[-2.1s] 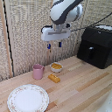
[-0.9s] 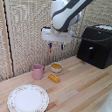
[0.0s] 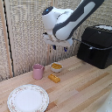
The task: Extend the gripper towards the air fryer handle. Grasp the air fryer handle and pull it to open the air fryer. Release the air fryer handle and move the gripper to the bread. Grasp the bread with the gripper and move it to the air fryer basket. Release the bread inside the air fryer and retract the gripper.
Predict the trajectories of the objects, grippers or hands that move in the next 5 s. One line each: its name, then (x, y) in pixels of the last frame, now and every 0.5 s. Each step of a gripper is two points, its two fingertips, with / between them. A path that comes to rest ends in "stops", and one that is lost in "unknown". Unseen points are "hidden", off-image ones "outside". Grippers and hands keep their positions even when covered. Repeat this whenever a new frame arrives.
black air fryer basket: (94, 54) (94, 54) (94, 54) (94, 54) (94, 54) (94, 54) (94, 54) (94, 54) (93, 55) (91, 55) (89, 56)
gripper: (66, 50)/(56, 48) (68, 52)/(60, 50) (74, 52)/(67, 50) (79, 51)/(72, 49) (89, 53)/(82, 51) (95, 54)/(89, 51) (95, 54)/(88, 51) (93, 54)/(89, 53) (92, 55)/(89, 54) (89, 56)/(85, 55) (86, 57)/(83, 56)

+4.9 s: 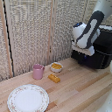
black air fryer basket: (90, 56) (88, 57) (87, 58) (87, 59) stops
gripper: (87, 57)/(83, 56) (84, 59)/(81, 57) (82, 61)/(79, 60) (82, 63)/(78, 61) (84, 60)/(78, 58) (83, 49)/(75, 46) (76, 46)/(67, 44) (73, 49)/(63, 47) (73, 51)/(62, 51) (69, 55)/(58, 57) (65, 60)/(56, 63)

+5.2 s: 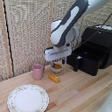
golden bread piece: (54, 78) (54, 78) (54, 78) (54, 78) (54, 78) (55, 73) (55, 64) (56, 55) (60, 48) (63, 44) (68, 42)
gripper: (64, 63)/(55, 66) (61, 69)/(54, 73) (59, 72)/(53, 76) (58, 74)/(51, 78) (59, 77)/(52, 81) (58, 78)/(54, 80) (59, 68)/(54, 70) (60, 54)/(55, 56) (64, 47)/(57, 48) (67, 44)/(60, 45) (71, 42)/(65, 42)

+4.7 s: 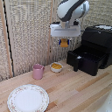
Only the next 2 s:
golden bread piece: (64, 43) (70, 41) (77, 40) (82, 44) (87, 48)
gripper: (68, 43)/(61, 43) (74, 42)/(67, 41) (82, 40)/(75, 39) (90, 42)/(84, 41) (94, 48)/(88, 47)

